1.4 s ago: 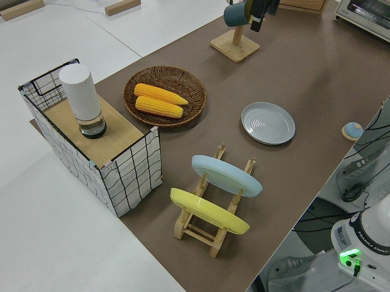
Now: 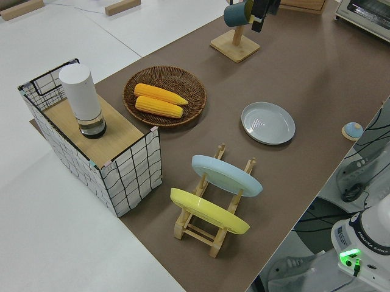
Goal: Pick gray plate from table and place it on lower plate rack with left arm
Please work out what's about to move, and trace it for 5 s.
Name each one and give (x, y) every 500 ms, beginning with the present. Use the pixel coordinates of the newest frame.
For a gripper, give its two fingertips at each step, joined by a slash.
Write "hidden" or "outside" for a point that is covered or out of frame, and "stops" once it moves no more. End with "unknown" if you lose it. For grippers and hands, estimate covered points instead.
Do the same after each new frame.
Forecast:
gray plate: (268, 123) (268, 123) (268, 123) (268, 123) (268, 123) (268, 123) (268, 123) (267, 123) (266, 122) (263, 116) (259, 110)
black robot gripper: (256, 31)/(273, 14) (251, 56)/(267, 39) (246, 81)/(262, 63) (248, 104)/(261, 86) (250, 126)/(262, 109) (253, 144)/(261, 128) (255, 141)/(258, 134) (255, 140)/(257, 137) (255, 140)/(257, 136) (254, 130)/(255, 126) (252, 118)/(254, 115)

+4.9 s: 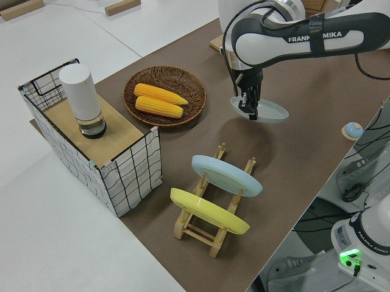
gray plate: (260, 109) (256, 112) (253, 115) (249, 118) (246, 121) (239, 128) (232, 138) (235, 142) (238, 147) stops
black robot gripper: (253, 119)/(254, 115) (250, 116)/(251, 113) (247, 114)/(248, 111) (245, 112)/(247, 109) (244, 111)/(246, 108) (240, 116)/(241, 113) (235, 125)/(237, 120) (239, 119)/(242, 107) (243, 112)/(248, 95) (245, 100)/(253, 81) (245, 80)/(259, 63)

